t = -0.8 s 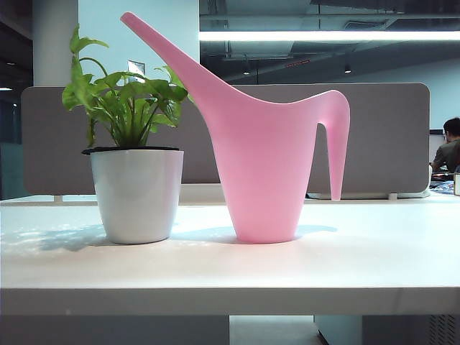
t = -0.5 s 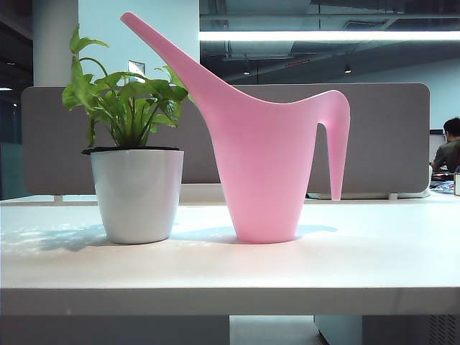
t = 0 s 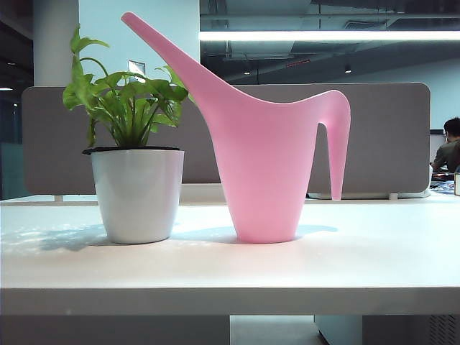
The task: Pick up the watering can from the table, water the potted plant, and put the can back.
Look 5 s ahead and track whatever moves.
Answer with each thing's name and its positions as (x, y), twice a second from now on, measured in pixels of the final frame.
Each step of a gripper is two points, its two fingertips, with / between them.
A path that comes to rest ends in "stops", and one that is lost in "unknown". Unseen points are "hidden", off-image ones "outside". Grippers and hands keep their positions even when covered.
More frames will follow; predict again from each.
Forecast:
pink watering can: (260, 144) (260, 144) (260, 144) (260, 144) (260, 144) (263, 138) (272, 107) (303, 62) (310, 65) (306, 65) (294, 71)
robot's right gripper: outside outside outside (371, 93)/(407, 101) (338, 138)/(368, 143) (317, 138)/(344, 143) (327, 100)/(339, 100) (343, 19)/(354, 12) (323, 1)/outside outside (325, 13)/(336, 5)

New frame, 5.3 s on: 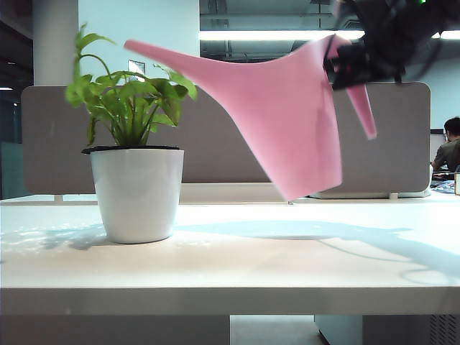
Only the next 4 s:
pink watering can: (283, 109) (281, 145) stops
robot's right gripper: (333, 80)/(346, 77) (339, 135)/(353, 136) (330, 136)/(377, 140) (409, 85)/(412, 85) (451, 93)/(453, 93) outside outside stops

